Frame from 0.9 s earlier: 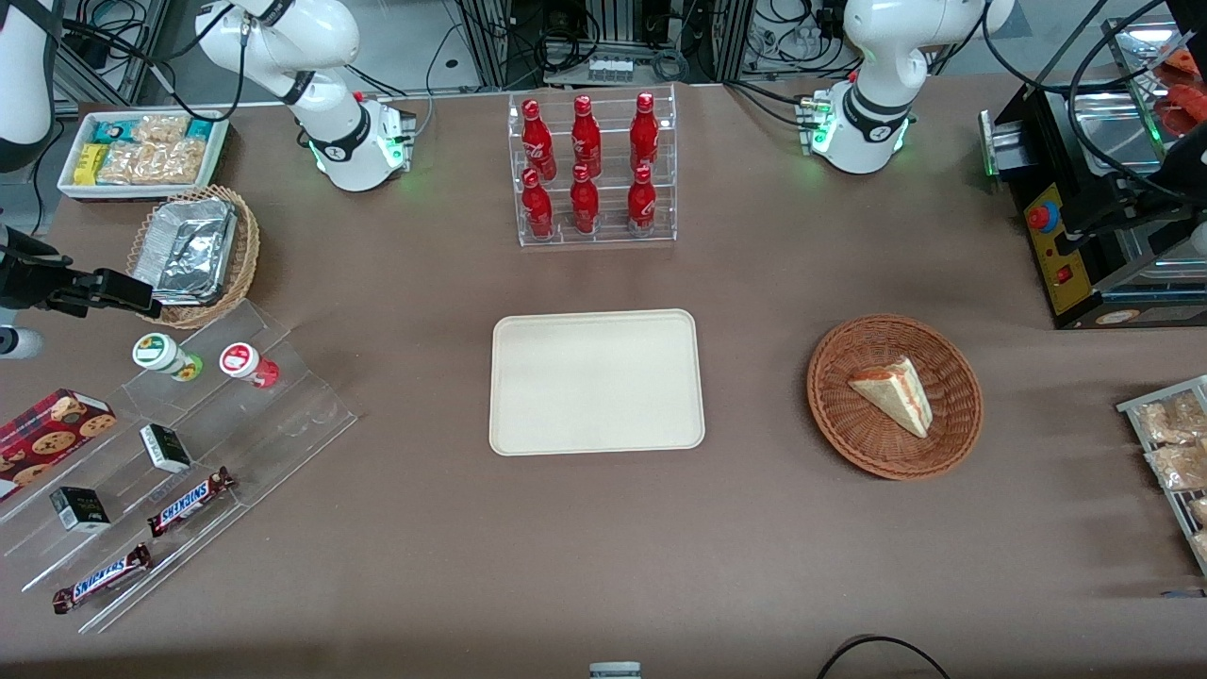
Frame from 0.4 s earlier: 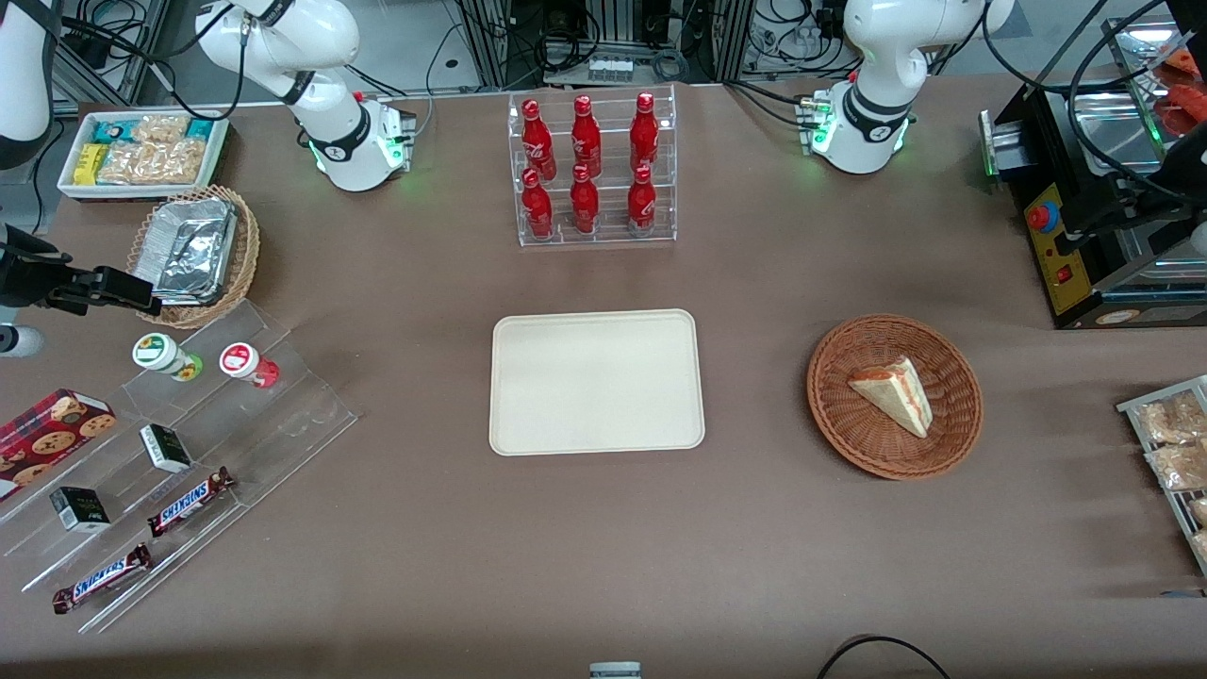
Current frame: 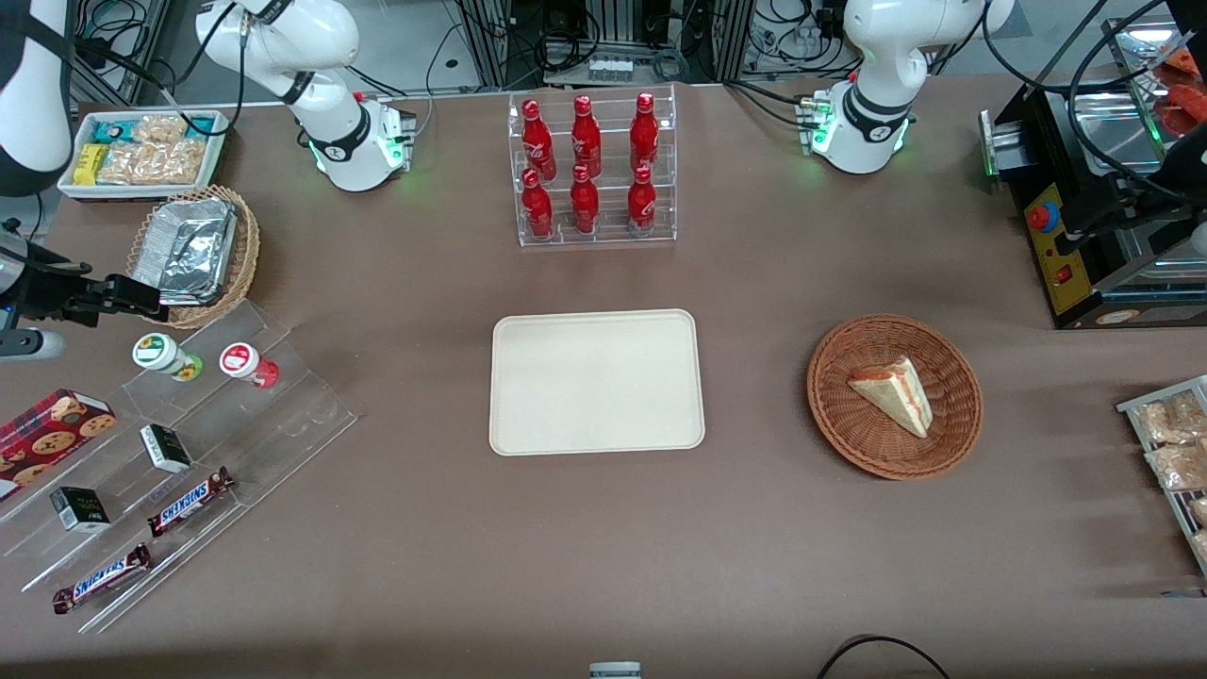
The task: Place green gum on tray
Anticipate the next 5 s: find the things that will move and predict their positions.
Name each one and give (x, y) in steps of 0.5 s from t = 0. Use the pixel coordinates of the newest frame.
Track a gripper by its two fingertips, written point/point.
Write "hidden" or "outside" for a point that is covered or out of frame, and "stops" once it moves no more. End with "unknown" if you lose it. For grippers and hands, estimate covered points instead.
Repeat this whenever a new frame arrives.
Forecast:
green gum bottle: (166, 355) (166, 355) (166, 355) (166, 355) (166, 355) (166, 355) (155, 350) (173, 342) (284, 322) (415, 318) (524, 331)
gripper: (99, 321)/(163, 316) (104, 333)/(164, 313) (106, 352)/(163, 323) (120, 364)/(176, 335) (128, 366)/(182, 337) (143, 366)/(179, 346) (136, 362)/(170, 343) (134, 353)/(170, 328) (252, 329)/(289, 307) (392, 313)/(429, 299) (506, 332)/(541, 324)

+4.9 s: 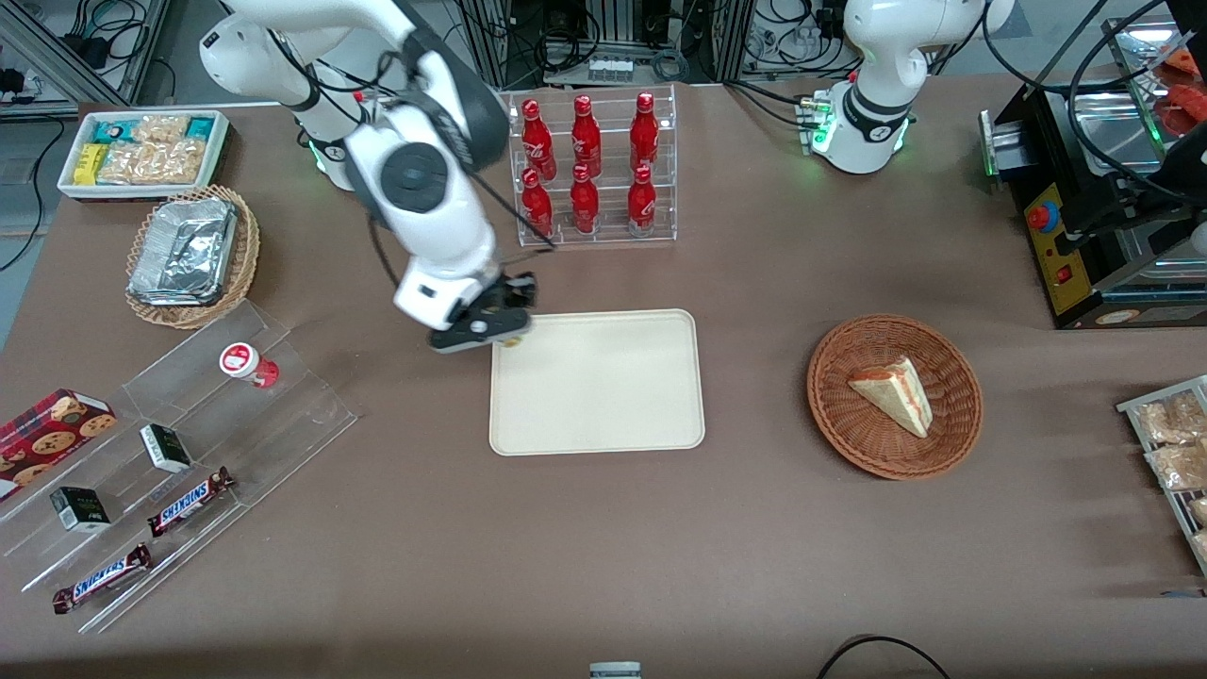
green gum bottle: (507, 326) (573, 345) (584, 350) (592, 355) stops
gripper: (480, 326)/(515, 317) (554, 346)/(586, 342) (578, 353)/(609, 349) (577, 356)/(607, 352) (576, 359)/(608, 355) (566, 361)/(615, 355) (539, 347)/(593, 343) (422, 307)/(484, 305) (249, 287)/(314, 283) (145, 287)/(211, 282) (119, 287)/(185, 282)

